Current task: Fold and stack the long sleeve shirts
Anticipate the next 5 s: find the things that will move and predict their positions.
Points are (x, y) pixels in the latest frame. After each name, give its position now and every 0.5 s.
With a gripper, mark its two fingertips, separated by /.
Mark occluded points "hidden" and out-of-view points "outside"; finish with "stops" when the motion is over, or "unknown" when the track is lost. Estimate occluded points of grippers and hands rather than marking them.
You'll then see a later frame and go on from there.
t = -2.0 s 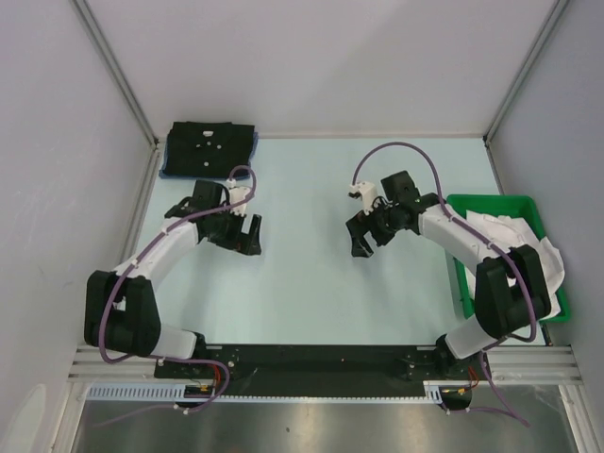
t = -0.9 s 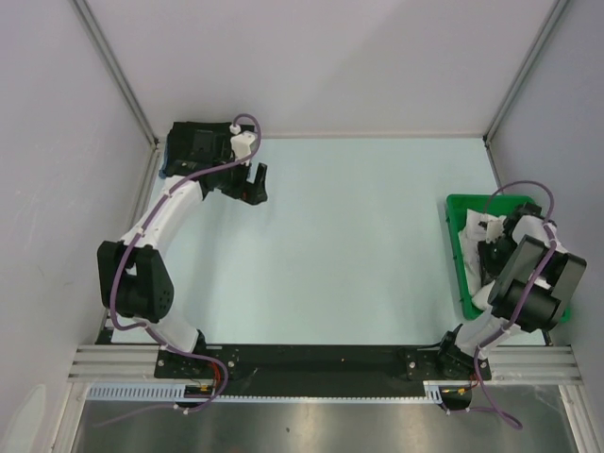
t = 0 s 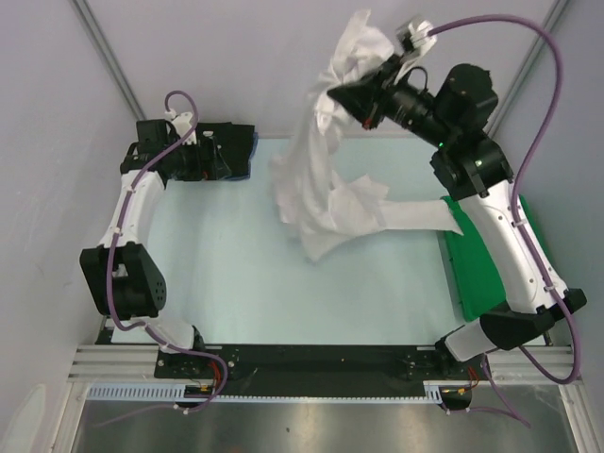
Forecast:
white long sleeve shirt: (340, 175) (311, 220) (323, 225) (323, 224) (320, 220) (318, 219) (314, 217) (260, 200) (225, 179) (255, 185) (302, 218)
robot's left gripper: (204, 173)/(230, 172) (194, 174)/(218, 174) (215, 236)/(232, 234) (227, 240)/(227, 240) (188, 151)/(188, 151) (192, 219)/(212, 207) (212, 225)/(212, 225) (152, 130)/(152, 130) (106, 65)/(106, 65) (358, 124)/(370, 132) (207, 200)/(228, 205)
robot's right gripper: (332, 88)/(332, 88) (383, 190)/(407, 188) (356, 213)/(375, 202) (353, 204)/(370, 193) (352, 202)/(369, 192) (364, 199)/(384, 190) (364, 199)/(385, 190) (358, 200)/(377, 192) (357, 197)/(377, 189) (398, 186)/(420, 184) (368, 208)/(386, 199)

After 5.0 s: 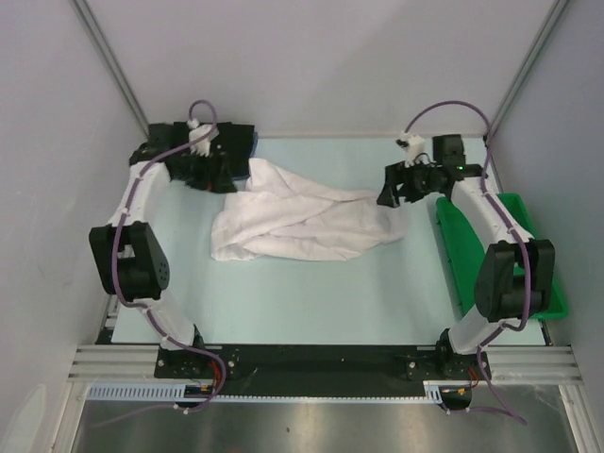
white long sleeve shirt: (302, 218) (302, 218) (303, 218) (316, 215) (323, 218) (323, 218) (334, 218) (331, 222) (326, 226) (319, 229) (324, 232)
robot's left gripper: (218, 185)/(239, 190) (214, 244)/(231, 255) (214, 238)/(214, 238) (240, 166)/(240, 166) (257, 189)/(270, 206) (242, 202)/(243, 203) (257, 262)/(256, 277) (250, 155)/(264, 171) (279, 185)/(283, 191) (240, 201)/(246, 213) (225, 220)/(234, 240)
robot's right gripper: (378, 202)/(397, 194) (345, 205)/(360, 191) (323, 204)/(330, 194) (335, 179)/(335, 179) (377, 167)/(377, 167) (378, 168)/(378, 168) (394, 166)/(394, 166) (391, 184)/(391, 184) (389, 184)/(389, 184) (390, 177)/(390, 177) (394, 179)/(394, 179)

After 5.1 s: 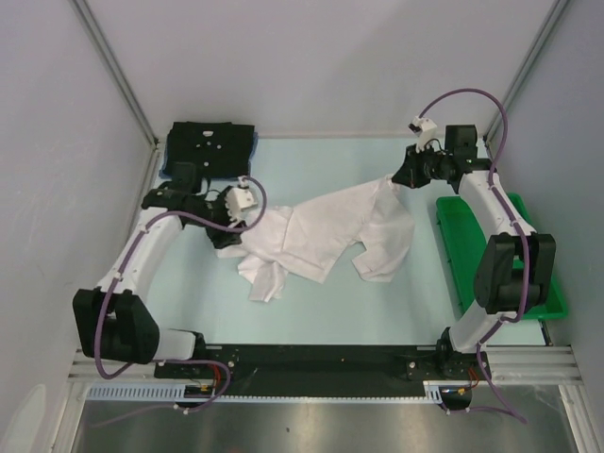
white long sleeve shirt: (325, 232) (325, 232) (323, 231) (310, 227) (306, 225) (306, 225) (306, 225) (305, 223) (300, 201) (300, 169) (332, 138)
robot's left gripper: (235, 220)/(242, 242) (305, 242)/(300, 263) (290, 234)/(290, 234) (191, 201)/(191, 201) (191, 211)/(191, 211) (193, 209)/(193, 209) (194, 212)/(194, 212) (194, 212)/(194, 212) (191, 160)/(191, 160) (180, 105)/(180, 105) (163, 73)/(163, 73)
robot's right gripper: (394, 179)/(394, 179) (392, 184)/(392, 184) (391, 184)/(391, 184) (372, 182)/(372, 182) (367, 178)/(372, 175) (381, 197)/(390, 193) (376, 212)/(385, 207) (377, 212)/(377, 212) (394, 130)/(394, 130) (442, 56)/(442, 56) outside

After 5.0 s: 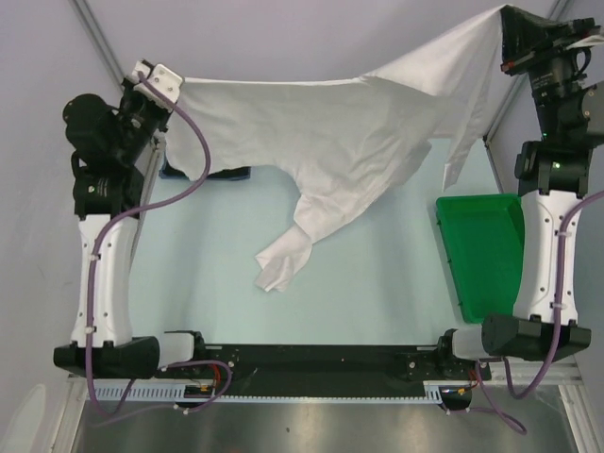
white long sleeve shirt: (330, 137) (344, 149) (320, 208) (302, 245) (301, 238) stops
robot's left gripper: (169, 76)/(169, 76) (134, 58)/(134, 58) (198, 110)/(198, 110) (233, 174)/(233, 174) (226, 169)/(226, 169) (208, 169)/(226, 178) (197, 141)/(220, 153) (197, 143)/(221, 154) (199, 146)/(223, 156) (195, 144)/(220, 154) (191, 146)/(216, 156)
robot's right gripper: (508, 5)/(508, 5) outside (490, 19)/(490, 19) (399, 125)/(399, 125) (380, 119)/(396, 115) (405, 151)/(419, 152) (400, 169)/(415, 172) (406, 175)/(408, 176) (403, 166)/(412, 169) (394, 186)/(404, 188) (406, 190)/(406, 190)

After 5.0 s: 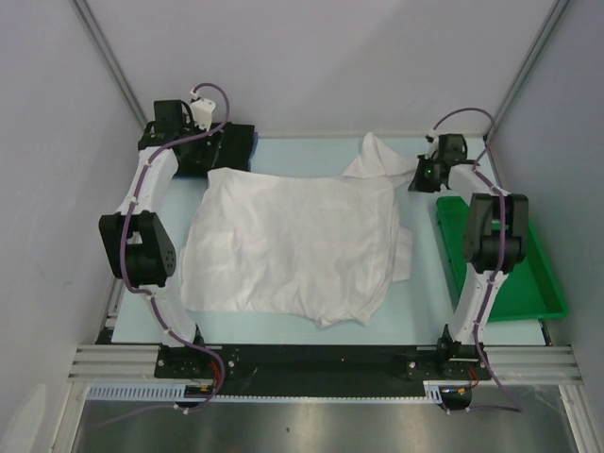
robot's left gripper: (191, 146)/(216, 157) (192, 152)/(217, 162) (183, 149)/(209, 158) (182, 150)/(208, 160) (180, 156)/(206, 165) (181, 158)/(207, 167) (179, 172)/(205, 180) (236, 246)/(241, 268) (223, 297)/(220, 321) (216, 307)/(216, 307) (224, 280)/(224, 280)
robot's right gripper: (409, 188)/(409, 188) (401, 146)/(405, 147) (397, 179)/(410, 179) (393, 182)/(405, 181) (404, 180)/(404, 180) (415, 121)/(415, 121) (330, 101)/(346, 94) (378, 201)/(387, 188) (371, 318)/(368, 298) (375, 301)/(375, 301) (379, 269)/(378, 259)

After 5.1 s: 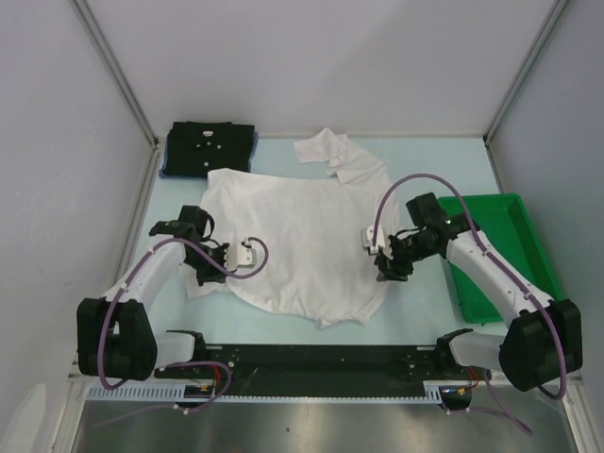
white long sleeve shirt: (299, 234) (299, 233) (305, 213) (306, 210) (306, 210) (307, 212) (308, 215) (308, 216) (308, 217) (307, 221) (303, 231)
robot's left gripper: (224, 281)/(224, 281) (223, 291)/(223, 291) (219, 222)/(219, 222) (246, 209)/(256, 227) (293, 262)/(295, 282) (301, 277)/(301, 277) (299, 163)/(309, 166) (214, 190)/(225, 203) (220, 210)/(225, 226) (218, 234)/(218, 234) (198, 278)/(198, 278)
robot's right gripper: (376, 280)/(374, 265) (364, 311)/(364, 311) (374, 216)/(374, 216) (373, 210)/(373, 210) (370, 209)/(370, 209) (370, 218)/(370, 218) (379, 264)/(379, 264) (375, 267)/(379, 260) (372, 264)/(373, 263) (374, 270)/(374, 270) (384, 296)/(384, 296)

